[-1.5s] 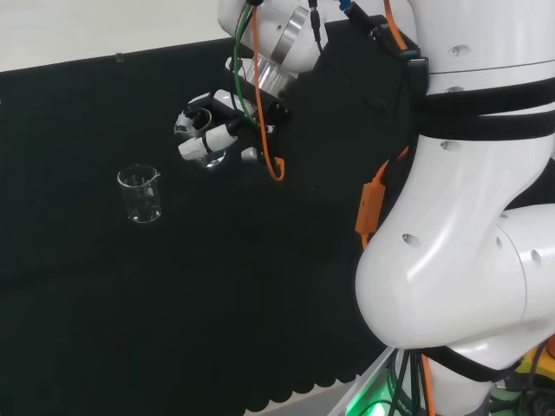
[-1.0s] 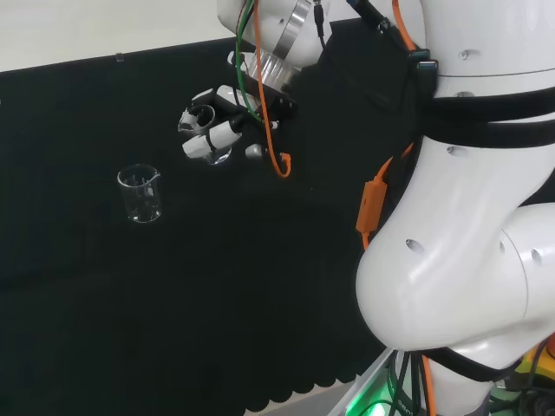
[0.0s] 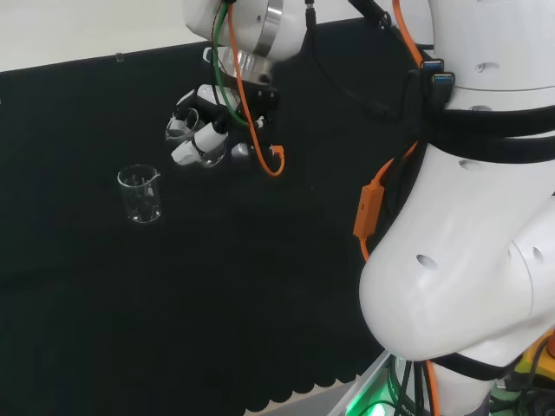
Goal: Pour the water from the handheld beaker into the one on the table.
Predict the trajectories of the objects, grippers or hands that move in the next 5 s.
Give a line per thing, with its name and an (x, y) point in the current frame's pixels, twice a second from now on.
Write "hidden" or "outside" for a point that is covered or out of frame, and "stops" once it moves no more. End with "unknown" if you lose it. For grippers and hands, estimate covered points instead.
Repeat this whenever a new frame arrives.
clear glass beaker: (195, 137) (189, 141) (182, 144) (176, 148) (171, 150) stops
robot's hand: (179, 144) (176, 149) (168, 154) (163, 156) (159, 159) (156, 163) stops

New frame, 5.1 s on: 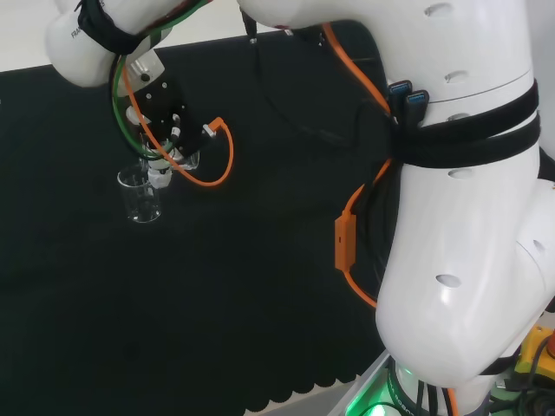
clear glass beaker: (168, 153) (168, 152) (168, 152) (167, 152) (166, 151) (165, 150) (166, 151) (165, 151) (163, 153) (160, 152) (156, 149)

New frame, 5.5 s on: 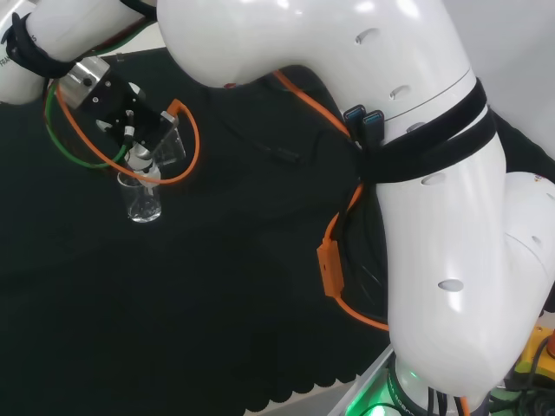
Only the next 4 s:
clear glass beaker: (157, 150) (158, 150) (158, 150) (157, 149) (157, 148) (161, 146) (167, 142) (164, 137) (162, 135)
robot's hand: (151, 162) (152, 163) (152, 163) (151, 162) (151, 162) (155, 159) (162, 154) (154, 146) (153, 146)

